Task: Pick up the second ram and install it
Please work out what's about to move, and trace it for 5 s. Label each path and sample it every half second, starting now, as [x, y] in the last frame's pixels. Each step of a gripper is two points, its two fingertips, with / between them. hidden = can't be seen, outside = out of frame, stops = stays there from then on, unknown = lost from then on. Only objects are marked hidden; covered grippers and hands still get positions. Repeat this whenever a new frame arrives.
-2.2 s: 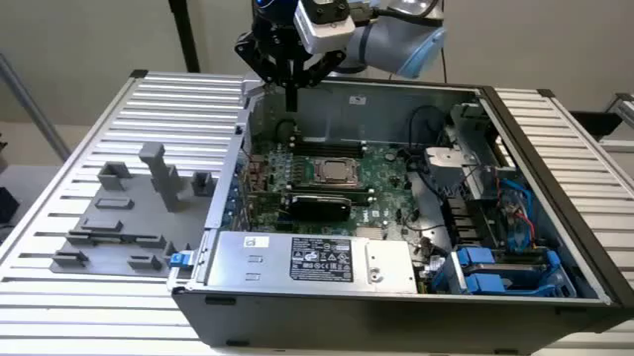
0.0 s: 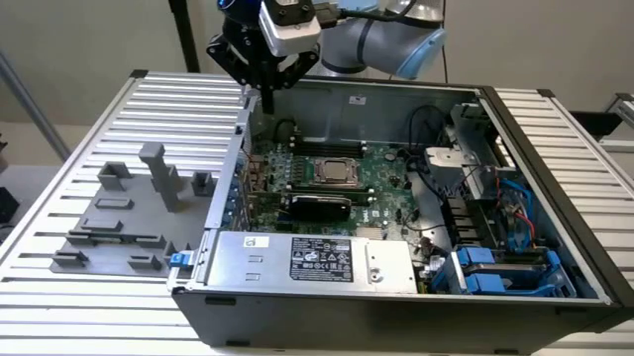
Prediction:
gripper: [285, 100]/[285, 100] [269, 102]/[269, 102] [252, 105]/[252, 105] [234, 107]/[234, 107] [216, 110]/[216, 110] [198, 113]/[198, 113] [178, 117]/[178, 117] [158, 122]/[158, 122] [137, 127]/[137, 127] [116, 132]/[116, 132] [97, 139]/[97, 139]

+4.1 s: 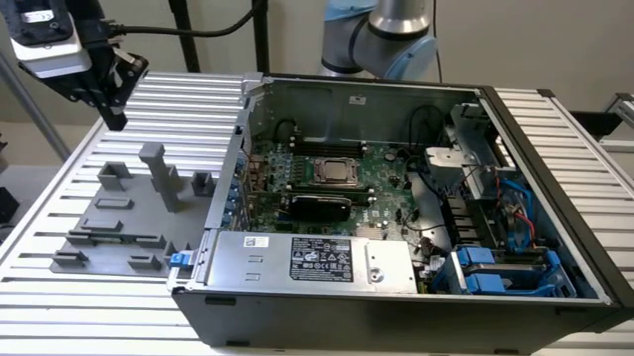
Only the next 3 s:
gripper: [133, 128]/[133, 128] [113, 133]/[113, 133] [94, 140]/[94, 140] [86, 148]/[86, 148] [86, 154]/[86, 154] stops

